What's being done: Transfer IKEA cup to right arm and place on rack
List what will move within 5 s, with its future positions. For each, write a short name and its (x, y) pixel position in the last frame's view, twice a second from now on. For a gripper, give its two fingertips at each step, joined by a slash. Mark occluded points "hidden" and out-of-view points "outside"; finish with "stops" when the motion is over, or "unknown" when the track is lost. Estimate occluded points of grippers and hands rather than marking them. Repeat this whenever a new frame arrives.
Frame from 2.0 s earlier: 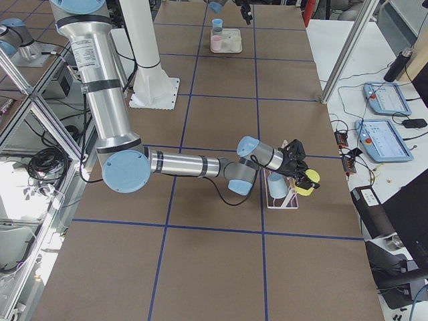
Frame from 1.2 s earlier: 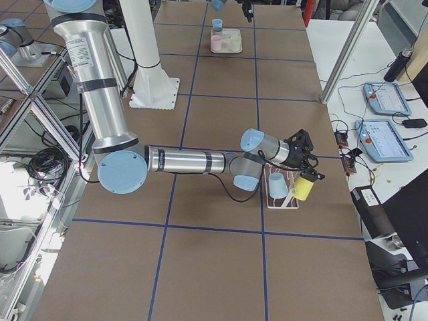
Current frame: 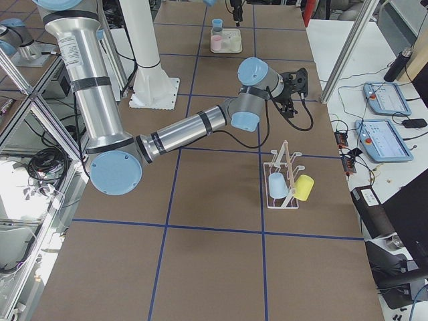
white cup: (235, 43) (235, 43) (235, 43) (237, 39) (243, 30) (251, 24) (260, 23) (269, 21) (269, 22) stops
robot's left gripper: (243, 20)/(240, 24) (237, 31)/(233, 35) (238, 35)/(235, 39) (237, 38)/(236, 38) (241, 27)/(241, 27) (257, 13)/(257, 13) (264, 17)/(265, 17) (266, 21)/(266, 21) (268, 18)/(268, 17) (262, 20)/(263, 20) (261, 29)/(261, 28)
robot's right gripper: (296, 91)/(297, 114) (288, 81)/(286, 103) (287, 78)/(286, 101) (287, 78)/(286, 100) (287, 75)/(286, 97) (284, 65)/(283, 87) (281, 59)/(278, 80) (270, 45)/(266, 65) (268, 32)/(264, 52) (267, 23)/(262, 43) (266, 21)/(261, 41)

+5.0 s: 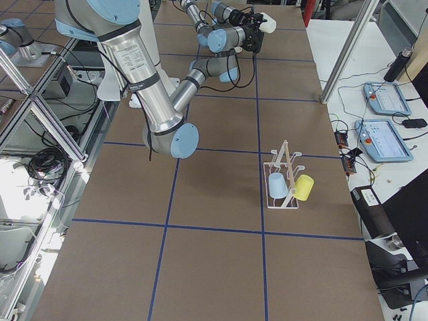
white cup: (267, 23) (265, 26) (264, 29) (263, 32) (261, 33) (260, 34) (259, 35) (258, 34) (259, 34) (263, 33) (271, 49)
robot's left gripper: (260, 28)/(261, 28) (261, 32)/(261, 32) (258, 35)/(258, 35) (255, 36)/(255, 36) (252, 37)/(253, 36) (251, 37)/(252, 37) (250, 38)/(250, 38) (250, 38)/(250, 37) (249, 37)/(250, 34) (243, 40)/(252, 24) (240, 37)/(249, 19)
robot's right gripper: (266, 21)/(261, 41) (265, 23)/(260, 43) (265, 24)/(260, 43) (265, 24)/(260, 44) (265, 25)/(260, 44) (265, 25)/(260, 44) (265, 24)/(260, 44) (265, 26)/(261, 41) (265, 26)/(262, 41) (272, 24)/(269, 39) (283, 35)/(281, 51)

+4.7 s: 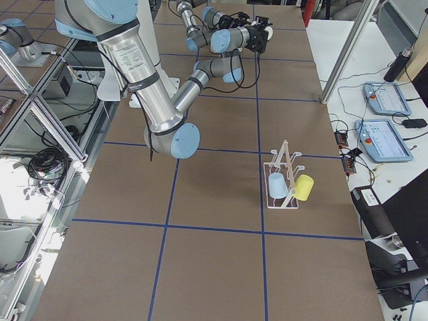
white cup: (265, 32) (275, 57) (279, 86) (277, 118) (276, 145) (278, 149) (280, 154) (281, 156) (280, 157) (279, 159) (278, 161)
robot's left gripper: (242, 40)/(252, 22) (240, 37)/(247, 19) (238, 36)/(244, 20) (239, 28)/(244, 17) (241, 17)/(244, 11) stops
robot's right gripper: (277, 25)/(274, 40) (285, 46)/(283, 62) (287, 86)/(287, 101) (287, 119)/(288, 132) (285, 138)/(287, 150) (286, 146)/(287, 158) (289, 147)/(291, 158) (291, 149)/(292, 160) (290, 151)/(292, 162) (289, 154)/(291, 165) (287, 154)/(289, 165)

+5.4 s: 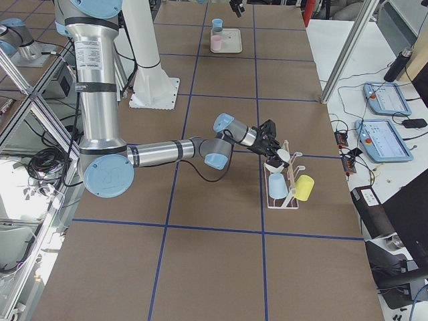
white cup: (278, 161) (277, 164) (277, 166) (276, 169) stops
robot's left gripper: (241, 16)/(244, 11) (241, 16)/(244, 11) (241, 16)/(244, 11) (241, 11)/(243, 8) (237, 1)/(235, 4) (230, 4)/(226, 10) (228, 8)/(224, 14) (227, 9)/(223, 15) (226, 10)/(222, 16) (225, 12)/(221, 18) (224, 15)/(219, 20)
robot's right gripper: (286, 156)/(288, 166) (286, 157)/(288, 168) (286, 155)/(288, 170) (286, 143)/(289, 158) (279, 127)/(283, 145) (270, 102)/(270, 122) (265, 82)/(263, 103) (264, 79)/(262, 99) (263, 79)/(262, 100) stops

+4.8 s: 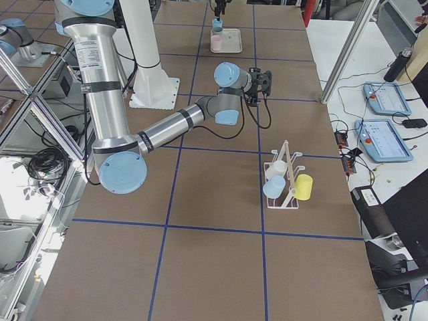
light blue cup: (217, 26) (217, 26) (217, 26) (220, 24) (222, 21) (234, 11) (245, 4) (253, 2) (261, 0) (262, 5) (260, 11)
robot's left gripper: (224, 14)/(219, 20) (222, 17)/(218, 21) (220, 21)/(218, 23) (220, 22)/(219, 22) (223, 18)/(222, 18) (236, 4)/(236, 4) outside outside outside (258, 4)/(258, 4) (256, 12)/(256, 12)
robot's right gripper: (261, 80)/(259, 100) (261, 80)/(259, 100) (260, 80)/(258, 100) (261, 79)/(259, 99) (261, 77)/(259, 98) (260, 70)/(259, 91) (260, 54)/(257, 74) (260, 41)/(256, 60) (262, 36)/(257, 55) (262, 30)/(257, 49) (263, 22)/(257, 41)

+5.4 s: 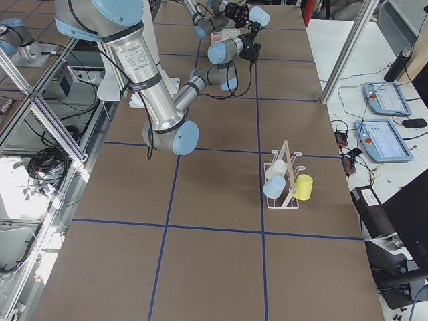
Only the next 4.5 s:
light blue cup: (259, 16) (258, 25) (257, 31) (256, 37) (255, 39) (254, 39) (257, 40) (261, 40) (268, 43) (286, 60)
robot's left gripper: (254, 21)/(255, 21) (254, 31)/(254, 31) (253, 38)/(253, 38) (249, 41)/(249, 41) (246, 43)/(247, 43) (246, 42)/(246, 42) (245, 42)/(245, 42) (240, 44)/(247, 31) (238, 42)/(245, 24) (235, 36)/(240, 20)
robot's right gripper: (263, 28)/(258, 46) (262, 30)/(258, 48) (260, 30)/(256, 48) (259, 30)/(256, 48) (259, 29)/(255, 47) (259, 29)/(255, 47) (259, 31)/(256, 45) (262, 32)/(259, 45) (274, 35)/(271, 49) (293, 51)/(290, 65)

